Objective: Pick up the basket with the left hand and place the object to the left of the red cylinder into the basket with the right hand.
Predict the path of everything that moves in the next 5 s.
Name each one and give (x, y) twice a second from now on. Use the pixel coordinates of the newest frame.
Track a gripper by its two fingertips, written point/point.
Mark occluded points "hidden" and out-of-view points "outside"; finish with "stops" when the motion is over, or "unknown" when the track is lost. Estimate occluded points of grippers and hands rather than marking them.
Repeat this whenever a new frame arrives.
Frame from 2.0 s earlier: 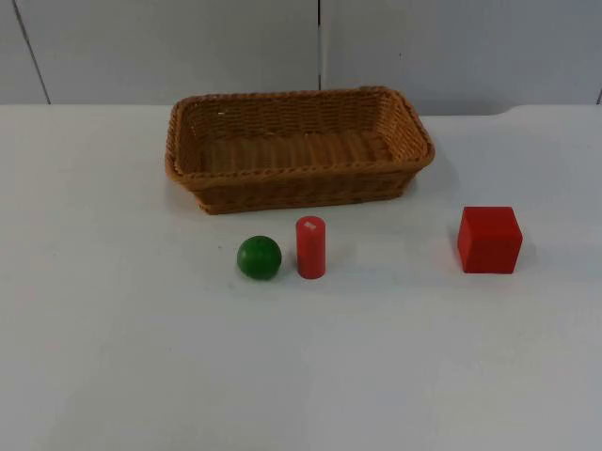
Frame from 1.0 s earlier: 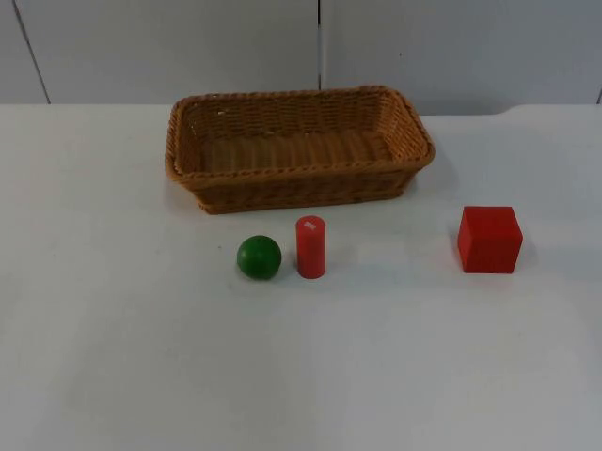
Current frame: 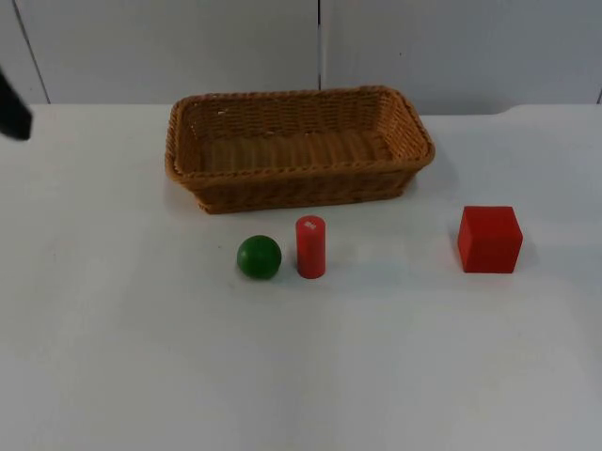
brown wicker basket: (299, 148) (299, 148) (299, 148) (299, 148) (320, 145) (335, 62) (346, 5) hidden (153, 55) (77, 69) (39, 64)
robot's left gripper: outside/(14, 124) (113, 117)/(188, 101) (174, 134)/(236, 120) (185, 170)/(233, 163) (210, 161)/(217, 159) (225, 49)/(232, 45) outside outside outside outside outside

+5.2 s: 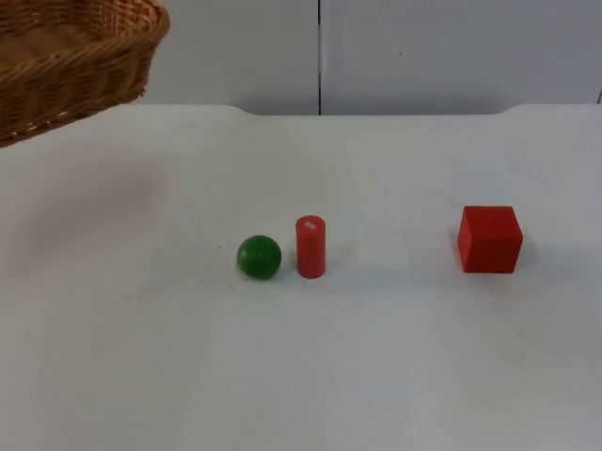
brown wicker basket: (33, 56) (28, 54) (22, 62) (20, 62) (20, 65) (19, 73) (19, 77) (19, 78) (20, 81) (22, 85) (27, 95)
green ball: (259, 257) (259, 257) (259, 257) (259, 257) (259, 257) hidden hidden hidden hidden (250, 2) hidden
robot's right gripper: outside (376, 222)/(435, 144) (229, 221)/(282, 153) (217, 258)/(252, 194) (232, 282)/(255, 219) (240, 282)/(258, 220) (247, 301)/(263, 243) (248, 276)/(255, 244) (256, 168)/(266, 134) outside outside

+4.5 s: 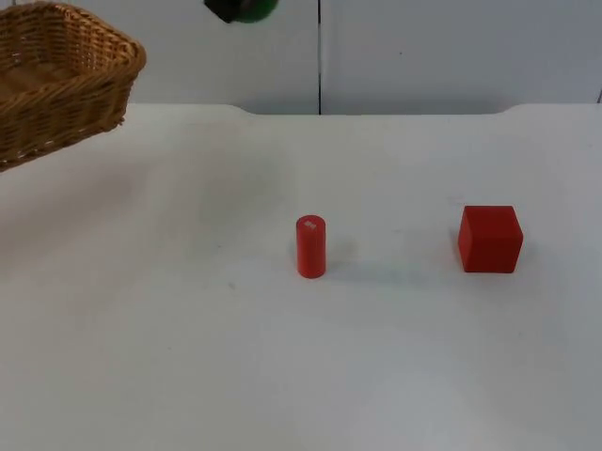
brown wicker basket: (22, 85) (27, 95) (30, 102) (31, 104) (32, 105) (34, 109) (40, 107) (52, 96) (104, 113) (184, 148) (184, 171)
green ball: (250, 2) hidden hidden hidden (102, 101) (103, 106) (112, 105) (131, 94) (193, 109) (285, 142) (286, 163)
robot's left gripper: outside outside outside outside outside outside outside outside outside (63, 181)/(71, 175) (61, 203)/(91, 180)
robot's right gripper: outside outside (38, 57)/(77, 41) outside/(76, 31) outside outside outside outside outside stops

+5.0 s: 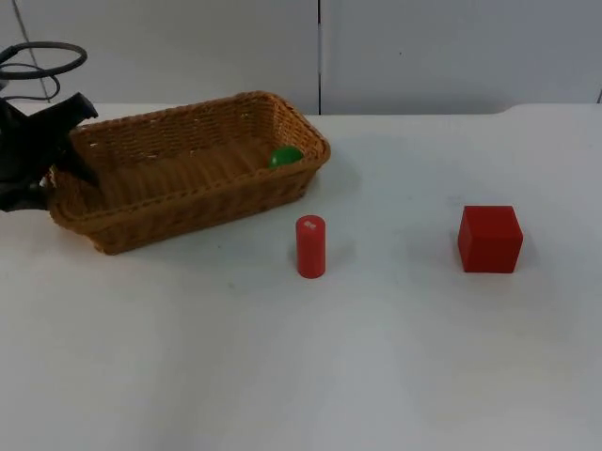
robot's left gripper: (61, 203)/(91, 180) outside/(48, 103) outside outside outside outside outside outside outside outside outside

